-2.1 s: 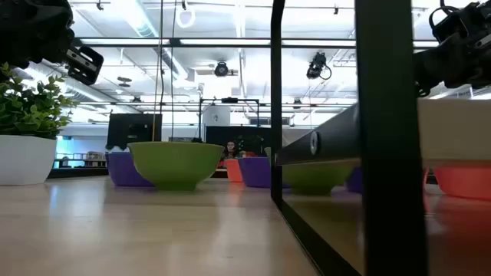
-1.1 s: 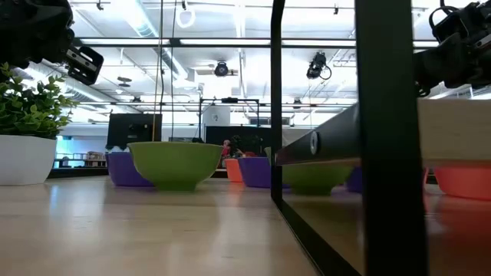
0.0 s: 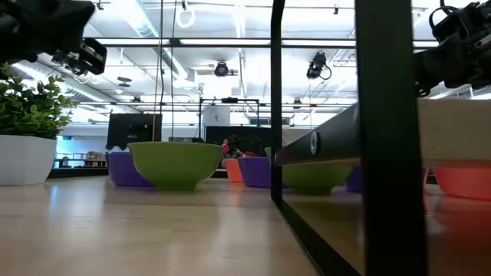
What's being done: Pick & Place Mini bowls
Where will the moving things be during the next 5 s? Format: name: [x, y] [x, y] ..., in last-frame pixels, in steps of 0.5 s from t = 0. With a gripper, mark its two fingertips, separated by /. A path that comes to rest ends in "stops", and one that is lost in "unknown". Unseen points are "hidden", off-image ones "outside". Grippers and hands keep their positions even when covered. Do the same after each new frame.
green bowl: [176, 166] [176, 166] [176, 166] [176, 166] [182, 155] [185, 153] [220, 107] [248, 69] [249, 71] [262, 71] [356, 61]
robot's left gripper: [97, 11]/[95, 10] [141, 56]/[140, 54] [144, 107]/[129, 96] [156, 156]/[139, 157] [158, 140]/[156, 140] [164, 133]/[163, 133] [210, 88]/[209, 88] [238, 54]/[238, 54] [240, 56]/[239, 56] [250, 46]/[248, 46] [224, 46]/[222, 44]
robot's right gripper: [395, 67]/[393, 68] [395, 67]/[393, 68] [395, 67]/[393, 68] [395, 67]/[393, 68] [395, 67]/[393, 68] [394, 22]/[392, 24] [354, 20]/[352, 23] [295, 37]/[289, 40] [273, 62]/[265, 62] [275, 68]/[274, 68] [380, 50]/[379, 50]

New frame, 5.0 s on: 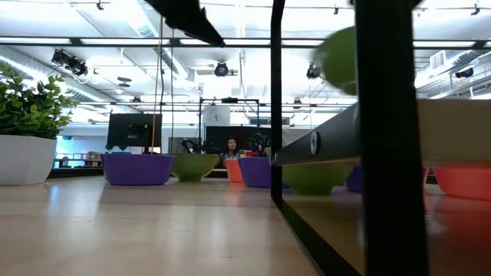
purple bowl: [382, 172] [382, 172] [382, 172] [382, 172] [382, 172] [382, 172] [382, 172] [382, 172] [382, 172] [377, 172] [365, 128]
green bowl: [311, 170] [311, 170] [311, 170] [311, 170] [311, 170] [311, 170] [311, 170] [311, 170] [311, 170] [305, 170] [300, 170]
robot's left gripper: [224, 46]/[222, 44] [209, 70]/[209, 69] [208, 64]/[208, 62] [208, 64]/[208, 62] [208, 64]/[208, 62] [208, 64]/[208, 62] [201, 54]/[199, 49] [194, 46]/[191, 40] stops
robot's right gripper: [380, 50]/[379, 50] outside outside outside outside outside outside [400, 136]/[384, 132] [397, 168]/[386, 166] [390, 178]/[387, 177] [377, 139]/[376, 139]

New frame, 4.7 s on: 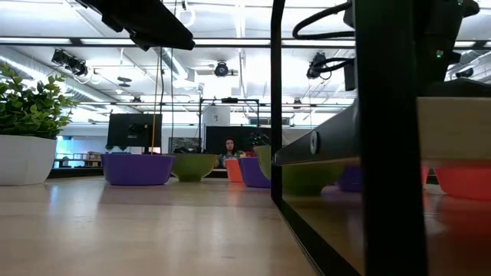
purple bowl: [373, 172] [359, 98] [456, 25] hidden hidden hidden hidden hidden hidden hidden hidden
robot's left gripper: [194, 46]/[191, 39] [194, 46]/[191, 39] [193, 45]/[191, 38] [193, 45]/[191, 38] [193, 45]/[191, 38] [193, 45]/[191, 38] [193, 45]/[191, 39] [193, 46]/[191, 38] [192, 47]/[190, 40] [212, 83]/[215, 82] [230, 128]/[228, 130]
robot's right gripper: [387, 175]/[386, 175] [363, 89]/[362, 90] outside outside outside outside outside outside outside outside/[326, 4] outside

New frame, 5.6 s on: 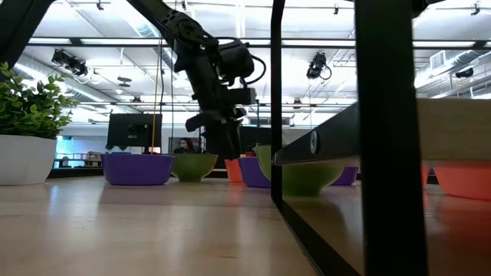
orange bowl: [250, 170] [249, 163] [248, 157] [264, 111] [281, 72] [292, 67] [333, 36] [397, 8] [443, 32] [451, 58] [447, 61]
robot's left gripper: [238, 155]/[232, 159] [238, 163]/[235, 166] [236, 164]/[236, 164] [252, 97]/[252, 97] [264, 50]/[264, 50] [265, 49]/[265, 49] [244, 43]/[239, 42] [212, 17]/[209, 16] [198, 23]/[196, 21] [194, 19]/[188, 7] outside
robot's right gripper: outside/[334, 1] outside/[334, 5] [335, 2]/[337, 7] outside [319, 12]/[306, 25] [307, 55]/[300, 60] [331, 17]/[331, 17] outside outside outside outside

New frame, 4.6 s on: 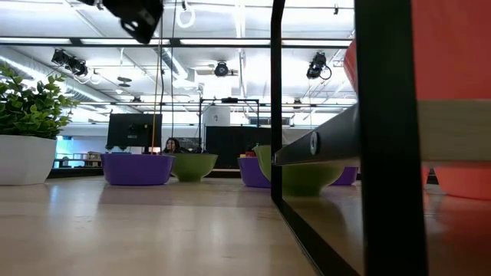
orange bowl: [449, 61] [447, 61] [465, 65] [470, 65] [472, 65] [472, 65] [444, 65] [430, 64] stops
robot's left gripper: outside outside outside outside outside outside outside outside [159, 39]/[146, 24] [179, 75]/[172, 67] [185, 91]/[178, 85]
robot's right gripper: outside outside outside outside/[447, 68] outside outside outside [421, 12]/[420, 13] [392, 127]/[393, 126] [328, 148]/[330, 147] [326, 167]/[326, 165]

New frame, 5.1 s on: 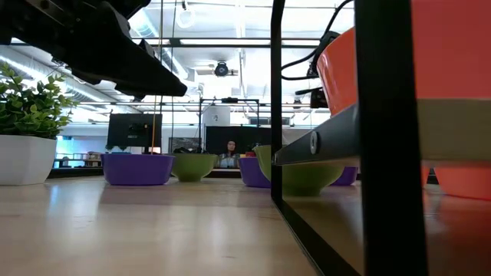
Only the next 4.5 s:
purple bowl: [335, 172] [338, 162] [345, 108] hidden hidden hidden hidden hidden hidden hidden
orange bowl: [397, 174] [420, 175] stops
robot's left gripper: [185, 91]/[177, 85] [184, 90]/[177, 84] [184, 90]/[177, 84] [180, 89]/[172, 82] [179, 88]/[171, 81] [181, 87]/[173, 80] [181, 87]/[174, 79] [181, 87]/[174, 79] [180, 86]/[172, 79] [188, 83]/[184, 77]
robot's right gripper: [326, 167]/[326, 165] [328, 165]/[328, 165] [349, 92]/[349, 92] outside outside outside outside outside outside outside

